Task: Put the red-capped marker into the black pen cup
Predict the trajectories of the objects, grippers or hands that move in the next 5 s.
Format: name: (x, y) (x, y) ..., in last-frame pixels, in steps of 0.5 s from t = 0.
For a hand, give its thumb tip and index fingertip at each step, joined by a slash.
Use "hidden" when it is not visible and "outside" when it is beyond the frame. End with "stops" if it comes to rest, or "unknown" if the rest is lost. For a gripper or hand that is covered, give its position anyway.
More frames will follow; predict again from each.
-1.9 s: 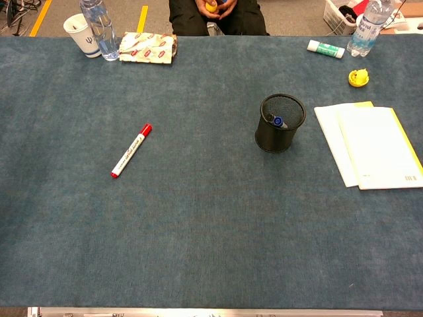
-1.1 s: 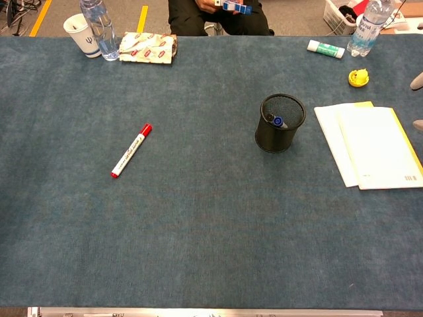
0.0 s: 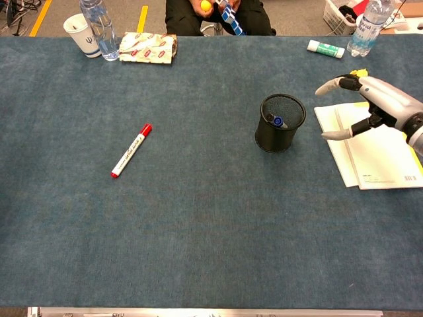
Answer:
black mesh pen cup: (279, 124) (279, 124) (272, 125) (270, 125) (265, 115) (273, 87) (302, 44) (321, 39) (329, 37) (336, 35) (340, 33)
left robot hand: outside outside outside outside outside outside (35, 133)/(53, 114) (74, 156)/(94, 145) (97, 163)/(116, 156) (111, 167)/(131, 163) (111, 167)/(132, 165)
right robot hand: (323, 135)/(317, 94) (300, 139)/(296, 100) (275, 143)/(270, 104) (270, 146)/(264, 107) (263, 139)/(256, 99) (269, 114)/(262, 80) (298, 75)/(292, 50) (317, 72)/(311, 47) (324, 71)/(317, 46) (329, 69)/(323, 44) (332, 68)/(327, 43)

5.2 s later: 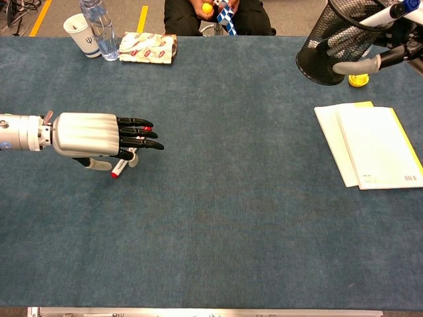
red-capped white marker: (132, 151) (132, 151) (131, 152) (133, 152) (133, 151) (129, 150) (126, 142) (125, 136) (120, 118) (115, 94) (119, 78)
black mesh pen cup: (341, 33) (343, 31) (343, 31) (346, 32) (350, 31) (350, 32) (345, 36) (315, 48) (275, 65) (232, 91) (197, 113)
left robot hand: (110, 166)/(131, 165) (108, 170)/(131, 167) (111, 170)/(127, 167) (117, 172)/(129, 169) (120, 172)/(131, 169) (119, 173)/(130, 169) (118, 166)/(128, 159) (116, 153)/(122, 143) (114, 130)/(118, 117) (112, 102)/(113, 88) (116, 79)/(115, 62)
right robot hand: (333, 68)/(328, 42) (336, 66)/(330, 40) (335, 66)/(329, 41) (337, 67)/(333, 42) (341, 66)/(337, 41) (342, 67)/(337, 42) (337, 70)/(332, 45) (311, 78)/(304, 54) (275, 93)/(263, 53) (236, 118)/(218, 76) (202, 138)/(185, 100)

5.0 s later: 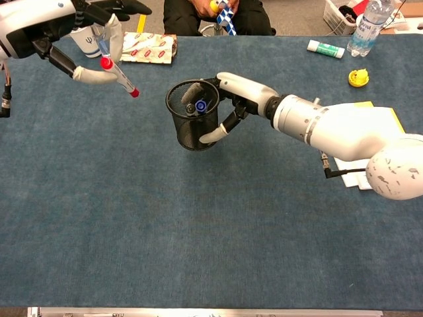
red-capped white marker: (120, 77) (126, 63) (135, 67) (155, 103) (183, 120) (202, 127) (194, 136) (193, 133) (195, 137) stops
black mesh pen cup: (194, 114) (177, 116) (165, 114) (167, 111) (189, 114) (206, 120) (196, 128) stops
left robot hand: (116, 77)/(115, 61) (122, 57)/(119, 42) (131, 59)/(128, 44) (133, 74)/(153, 33) (123, 71)/(152, 3) (115, 76)/(144, 4) (113, 83)/(144, 14) (114, 85)/(144, 16) (109, 91)/(137, 28) (74, 94)/(89, 39) (32, 90)/(34, 34)
right robot hand: (200, 139)/(183, 102) (183, 140)/(168, 103) (170, 138)/(155, 102) (172, 136)/(158, 99) (193, 138)/(179, 102) (210, 143)/(197, 108) (201, 152)/(187, 110) (208, 152)/(192, 89) (256, 133)/(239, 76) (337, 101)/(322, 66) (387, 85)/(375, 67)

